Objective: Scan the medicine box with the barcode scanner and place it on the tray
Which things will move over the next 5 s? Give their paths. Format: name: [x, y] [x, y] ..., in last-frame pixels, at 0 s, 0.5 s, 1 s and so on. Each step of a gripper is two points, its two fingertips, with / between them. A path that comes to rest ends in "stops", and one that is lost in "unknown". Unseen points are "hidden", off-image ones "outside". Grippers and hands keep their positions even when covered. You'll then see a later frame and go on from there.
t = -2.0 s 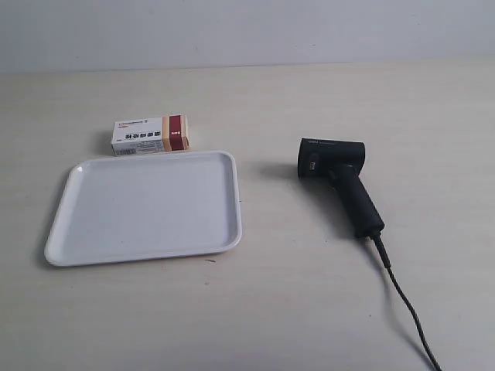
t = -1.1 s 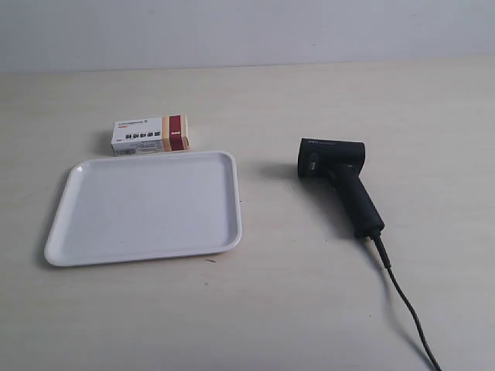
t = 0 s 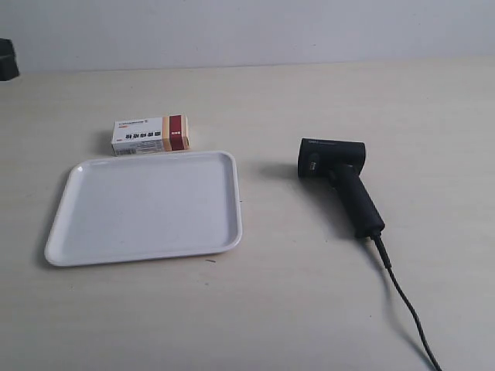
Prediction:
white and red medicine box: [150, 135] [150, 135] [150, 135] [150, 135] [150, 135] [150, 135] [150, 129] [136, 118] [138, 135] [145, 158] [145, 160]
robot's left gripper: outside/[11, 50] [75, 58]/[127, 83] [117, 73]/[165, 103] [85, 86]/[139, 107] [128, 93]/[163, 121] [146, 107]/[166, 142] [153, 118]/[166, 140] [140, 98]/[153, 119] [149, 150]/[161, 180] [141, 146]/[174, 157] [141, 156]/[177, 154]
robot's right gripper: outside outside outside outside outside outside outside outside [425, 157]/[425, 157] [365, 164]/[394, 164] [321, 179]/[359, 170]

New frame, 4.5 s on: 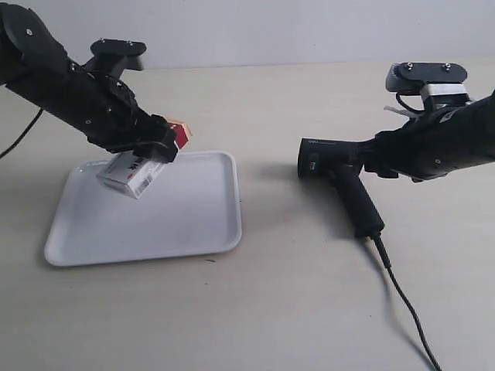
black barcode scanner: [343, 180] [339, 178] [335, 177] [333, 176] [334, 176] [334, 177] [335, 175] [337, 167] [334, 162] [315, 164] [317, 167]
robot's left gripper: [141, 146]/[174, 157] [141, 156]/[177, 154] [141, 156]/[177, 154] [141, 156]/[177, 154] [141, 155]/[177, 153] [141, 155]/[177, 153] [140, 155]/[177, 153] [141, 155]/[177, 153] [136, 150]/[172, 145] [129, 152]/[166, 145] [127, 151]/[164, 150]
robot's right gripper: [365, 164]/[394, 164] [321, 179]/[359, 170] [315, 181]/[351, 172] [315, 179]/[350, 169] [315, 180]/[350, 172] [314, 187]/[351, 180] [311, 184]/[353, 177] [320, 183]/[347, 178] [316, 174]/[344, 168] [296, 174]/[324, 161] [296, 173]/[325, 160]

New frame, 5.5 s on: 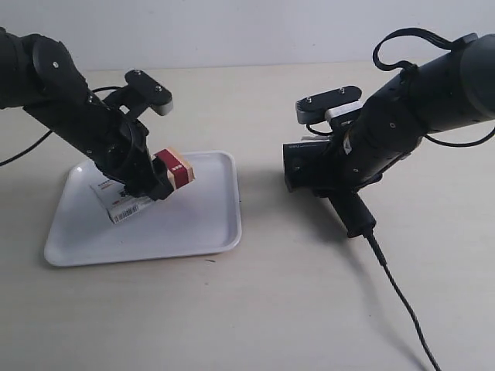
white and red medicine box: [142, 185] [147, 196] [149, 200] stops
robot's left gripper: [145, 169]/[167, 194] [151, 189]/[172, 213] [149, 184]/[178, 216] [138, 112]/[181, 146] [65, 14]/[67, 15] [25, 126]/[27, 126] outside outside outside stops
robot's right gripper: [313, 189]/[342, 181] [313, 189]/[342, 182] [302, 191]/[352, 180] [321, 123]/[384, 108] [443, 27]/[443, 27] [482, 37]/[482, 37] [482, 36]/[482, 36] [482, 36]/[482, 36] [482, 36]/[482, 36] [480, 42]/[480, 42] outside

